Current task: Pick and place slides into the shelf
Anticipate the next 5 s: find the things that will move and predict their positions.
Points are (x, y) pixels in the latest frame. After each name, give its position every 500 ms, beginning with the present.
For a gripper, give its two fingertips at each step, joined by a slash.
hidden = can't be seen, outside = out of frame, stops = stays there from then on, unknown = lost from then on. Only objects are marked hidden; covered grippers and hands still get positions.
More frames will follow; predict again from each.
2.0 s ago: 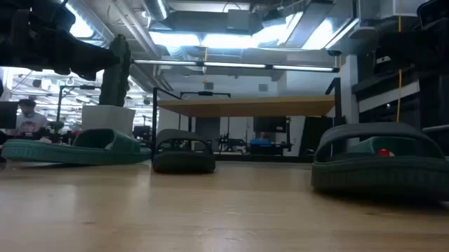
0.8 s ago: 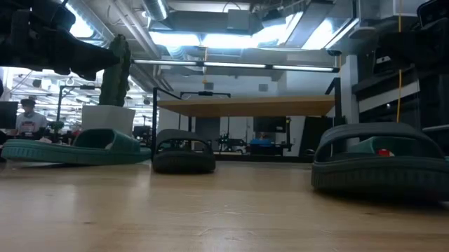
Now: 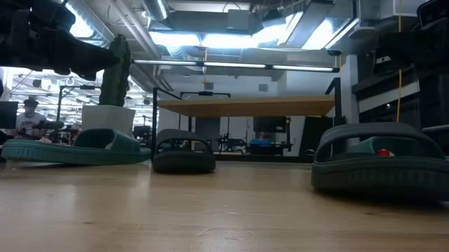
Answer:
robot's left gripper: (119, 60)/(113, 56) (119, 60)/(113, 56) (119, 60)/(113, 56) (119, 60)/(113, 56) (119, 59)/(113, 56) (122, 63)/(118, 60) (121, 62)/(119, 60) (115, 43)/(115, 43) (115, 46)/(115, 46) (116, 38)/(116, 38) (115, 34)/(115, 34)
robot's right gripper: (384, 40)/(381, 41) (384, 40)/(381, 41) (384, 40)/(381, 41) (384, 40)/(381, 41) (384, 40)/(381, 41) (383, 36)/(380, 37) (382, 18)/(380, 19) (368, 28)/(368, 28) (376, 25)/(376, 25) (366, 31)/(366, 31) (356, 23)/(355, 23)

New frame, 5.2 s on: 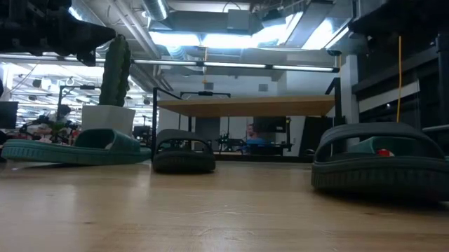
robot's left gripper: (115, 34)/(115, 34) (115, 36)/(115, 36) (115, 38)/(115, 38) (115, 38)/(115, 38) (115, 39)/(115, 39) (115, 39)/(115, 39) (115, 41)/(115, 41) (114, 45)/(114, 45) stops
robot's right gripper: (350, 28)/(350, 28) (349, 14)/(349, 15) (354, 18)/(354, 19) (381, 21)/(381, 21) (408, 32)/(408, 32) (421, 58)/(419, 59) (436, 96)/(426, 91) (422, 126)/(413, 115) (407, 145)/(400, 134) (393, 145)/(387, 134) (392, 146)/(387, 137)

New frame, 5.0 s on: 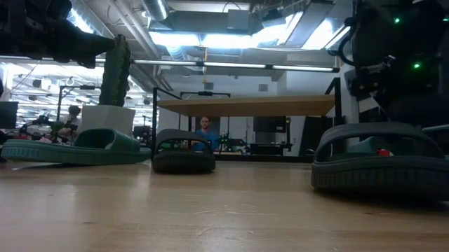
green slide sandal: (400, 154) (401, 153) (405, 143) (409, 133) (402, 102) (399, 88) (396, 78) (385, 76) (369, 79) (352, 50) (324, 36)
robot's right gripper: (392, 146)/(387, 137) (397, 146)/(396, 145) (403, 137)/(403, 137) (408, 120)/(408, 119) (388, 91)/(388, 91) (378, 77)/(378, 77) (375, 74)/(375, 73) (370, 69)/(370, 69) (368, 71)/(368, 71) (352, 36)/(352, 36) (322, 24)/(322, 24)

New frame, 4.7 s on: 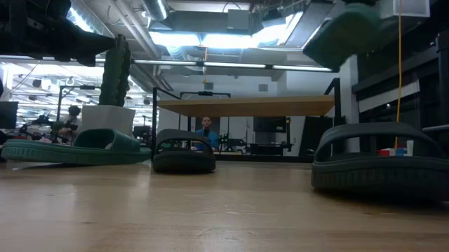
green slide sandal: (342, 36) (311, 36) (306, 43) (289, 48) (289, 59) (302, 77) (310, 84) stops
robot's right gripper: (341, 29)/(341, 29) (312, 28)/(312, 28) (302, 34)/(302, 34) (294, 41)/(294, 41) (289, 51)/(289, 51) (298, 69)/(298, 68) (307, 80)/(307, 80) (307, 80)/(307, 80) (308, 83)/(308, 81) stops

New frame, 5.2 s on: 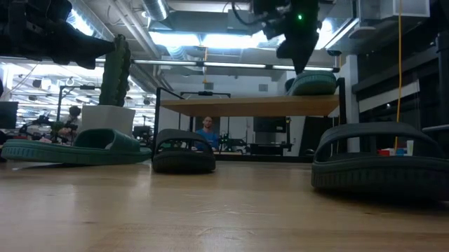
robot's left gripper: (114, 48)/(114, 48) (114, 48)/(114, 48) (114, 48)/(114, 48) (115, 42)/(115, 42) (125, 38)/(125, 38) (135, 42)/(135, 42) (123, 55)/(123, 55) (122, 54)/(122, 54) (122, 55)/(122, 55) (123, 54)/(123, 54) (115, 57)/(115, 57)
robot's right gripper: (300, 77)/(303, 72) (285, 49)/(288, 47) (308, 22)/(308, 22) (330, 35)/(330, 35) (323, 30)/(323, 30) (328, 32)/(328, 32) (344, 17)/(344, 17) (358, 47)/(358, 47) (365, 61)/(365, 61) (369, 46)/(369, 46) (365, 35)/(365, 36)

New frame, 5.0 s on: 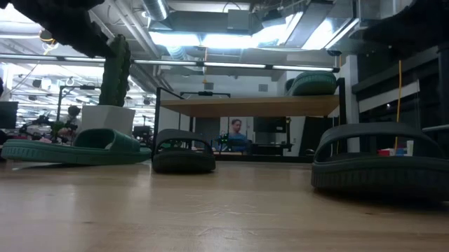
robot's left gripper: (115, 57)/(115, 57) (89, 83)/(89, 83) (88, 95)/(88, 95) (96, 93)/(95, 93) (96, 96)/(90, 99) (99, 109)/(93, 114) (100, 123)/(97, 131) (107, 126)/(103, 134) (111, 128)/(108, 133) (110, 130)/(110, 131) (99, 125)/(99, 125)
robot's right gripper: (365, 35)/(365, 36) (362, 38)/(361, 39) (357, 44)/(356, 44) (357, 44)/(357, 45) (357, 45)/(357, 45) (357, 46)/(357, 47) (357, 51)/(356, 52) stops

